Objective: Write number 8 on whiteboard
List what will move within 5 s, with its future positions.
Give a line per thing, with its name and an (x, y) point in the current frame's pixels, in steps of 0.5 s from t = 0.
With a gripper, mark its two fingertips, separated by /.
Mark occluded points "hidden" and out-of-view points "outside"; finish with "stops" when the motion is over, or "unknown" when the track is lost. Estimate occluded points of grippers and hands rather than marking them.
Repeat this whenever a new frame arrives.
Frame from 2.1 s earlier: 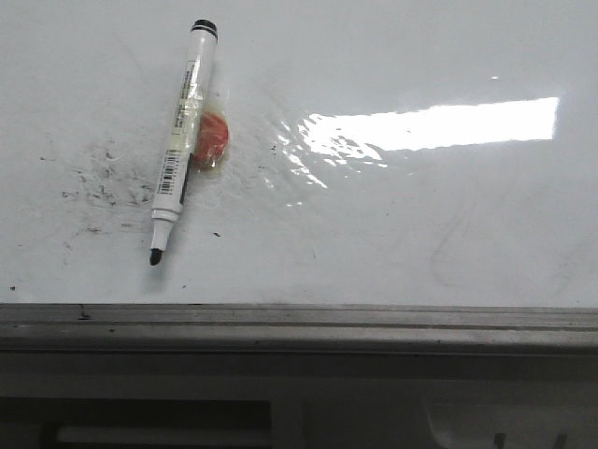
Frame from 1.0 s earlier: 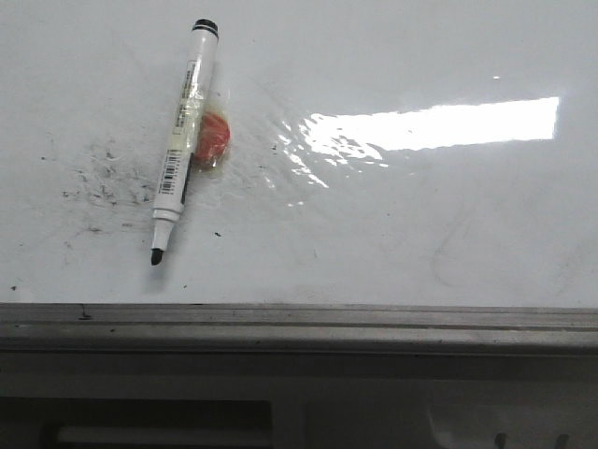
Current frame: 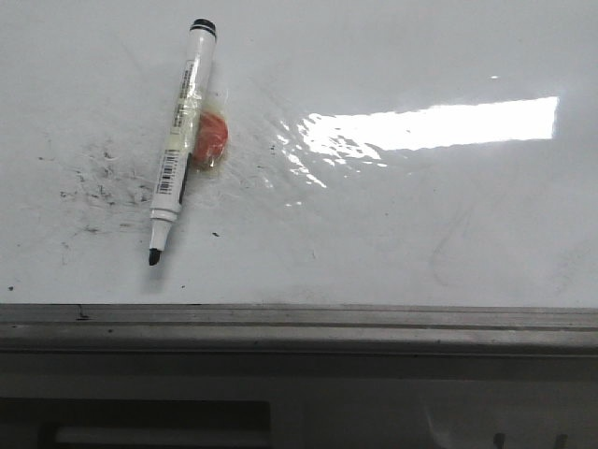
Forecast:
white marker with taped red magnet: (185, 138) (185, 138) (185, 138) (174, 113) (159, 82) (145, 51) (141, 46) (143, 30) (142, 34) (143, 37) (146, 40)
left gripper: outside outside (142, 157)/(84, 173) (142, 160)/(99, 164) (142, 164)/(117, 152) (142, 168)/(136, 140) (128, 195)/(141, 145) (137, 181)/(151, 128) (135, 188)/(149, 132) (135, 191)/(149, 136) (134, 194)/(149, 138)
right gripper: outside outside outside outside outside outside outside outside outside (67, 70)/(159, 80) (64, 58)/(149, 65)

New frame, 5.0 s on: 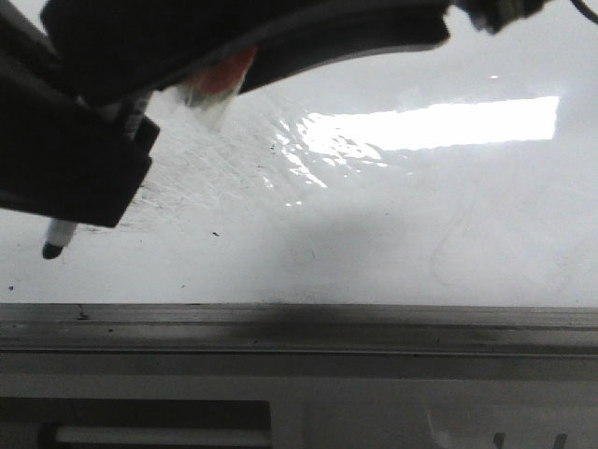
white marker with taped red magnet: (146, 40) (148, 35) (253, 21) (359, 8) (415, 7) (396, 23) (484, 19) (481, 12) (447, 5) (414, 0) hidden
right gripper: (64, 58)/(149, 65) (95, 58)/(145, 56) (219, 36)/(292, 39) (342, 13)/(440, 22) (403, 17)/(505, 32) (372, 61)/(446, 83) (460, 56)/(506, 56) (466, 37)/(502, 32) (443, 16)/(475, 14) (418, 0)/(447, 0) outside

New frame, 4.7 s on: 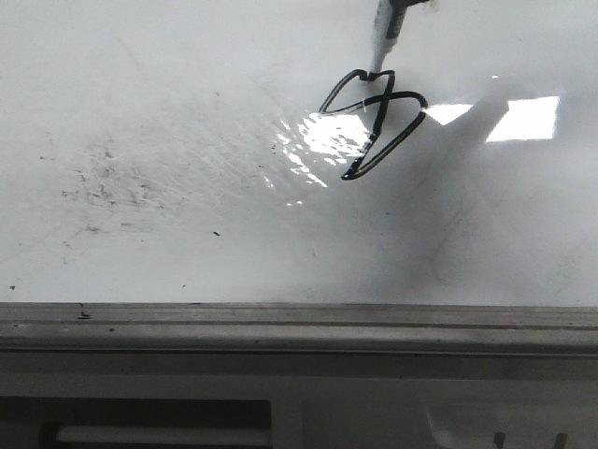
white marker with taped red magnet: (400, 0) hidden hidden (215, 0) (189, 34) (171, 42) (162, 46) (158, 56) (191, 69) (207, 75) (207, 75)
left gripper: outside outside outside (82, 229)/(142, 123) (130, 225)/(148, 129) (170, 258)/(168, 183) (180, 267)/(177, 205) (172, 278)/(187, 214) (206, 220)/(200, 184) (222, 179)/(199, 156) (219, 161)/(189, 135)
right gripper: (404, 0)/(435, 0) outside outside (229, 14)/(257, 9) (154, 111)/(205, 107) (123, 132)/(184, 146) (120, 132)/(182, 153) outside outside outside outside

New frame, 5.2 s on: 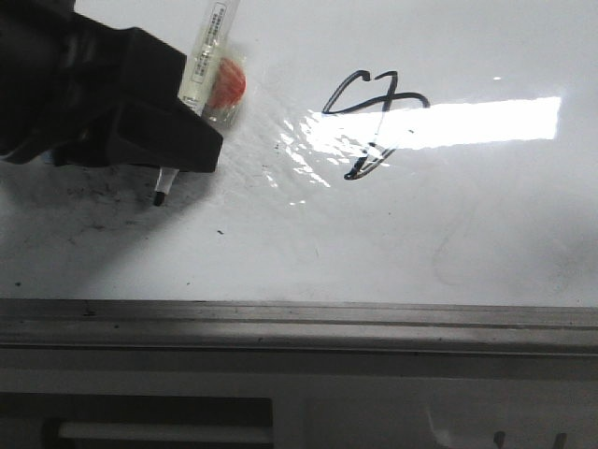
white marker with taped red magnet: (206, 75) (235, 97) (242, 131) (241, 132) (241, 132) (239, 133) (241, 133) (241, 133) (241, 133) (237, 133) (234, 134)
left gripper: (218, 154)/(185, 126) (247, 176)/(215, 145) (269, 180)/(221, 117) (197, 67)/(89, 80) outside outside outside outside outside outside outside

